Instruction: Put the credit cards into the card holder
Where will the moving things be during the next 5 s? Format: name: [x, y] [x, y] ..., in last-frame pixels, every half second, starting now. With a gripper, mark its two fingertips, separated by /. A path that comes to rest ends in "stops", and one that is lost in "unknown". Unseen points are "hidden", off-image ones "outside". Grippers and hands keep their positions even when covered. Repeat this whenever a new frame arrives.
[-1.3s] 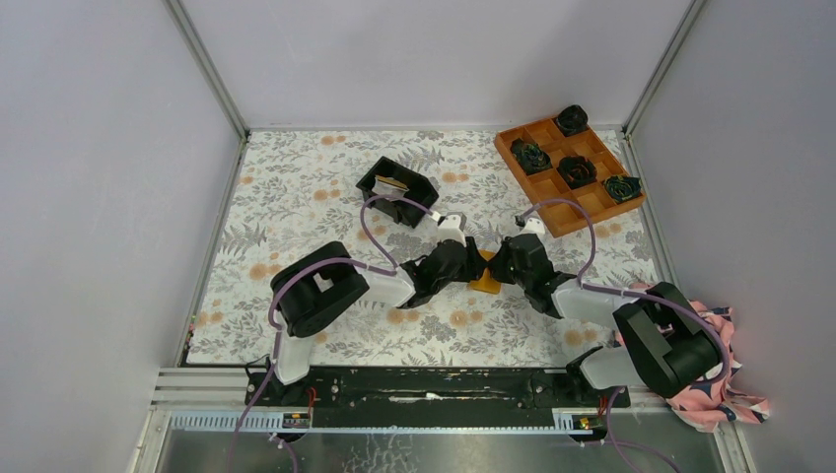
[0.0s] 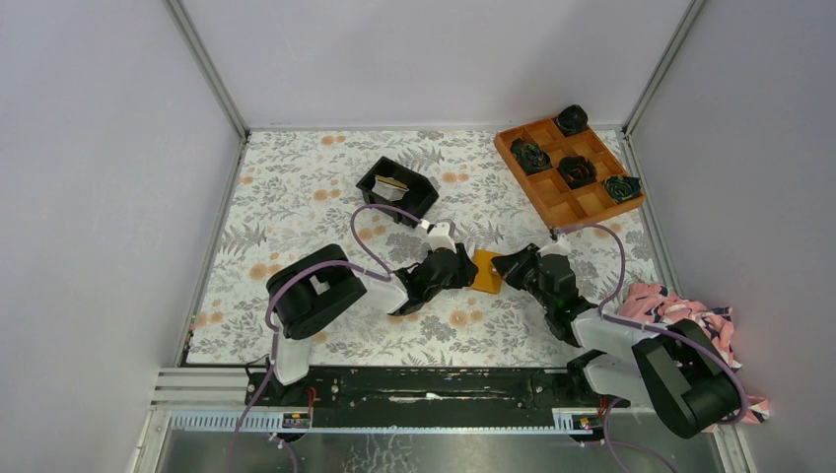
robot's right gripper: [494, 258]/[494, 258] [494, 255]/[494, 255] [491, 262]/[491, 262] [486, 260]/[486, 260] [485, 232]/[488, 234] [501, 258]/[508, 262] [509, 266]/[515, 270] [502, 265]/[507, 269] stops

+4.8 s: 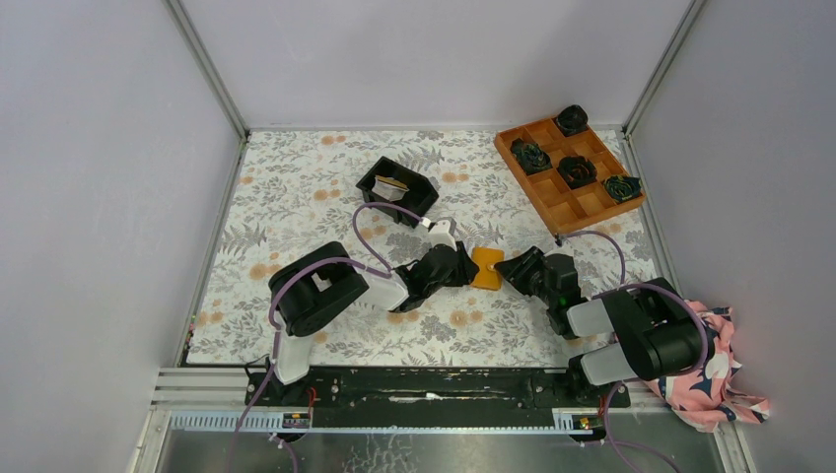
orange card holder: [487, 268] [487, 268] [486, 268] [485, 267] [485, 266] [485, 265] [484, 262] [483, 261] [481, 260] [476, 262] [468, 267]
robot's left gripper: [469, 267]/[476, 267] [469, 267]/[476, 267] [469, 267]/[476, 267] [469, 266]/[475, 266] [469, 266]/[475, 266] [469, 265]/[475, 264] [469, 264]/[474, 263] [468, 263]/[473, 262] [468, 262]/[473, 262] [468, 262]/[473, 262] [451, 260]/[464, 260]
robot's right gripper: [496, 264]/[502, 269] [495, 263]/[501, 268] [494, 263]/[500, 268] [492, 261]/[499, 266] [493, 261]/[499, 265] [493, 259]/[498, 263] [492, 257]/[497, 260] [490, 255]/[495, 257] [489, 254]/[494, 256] [489, 254]/[495, 256] [467, 266]/[481, 267]

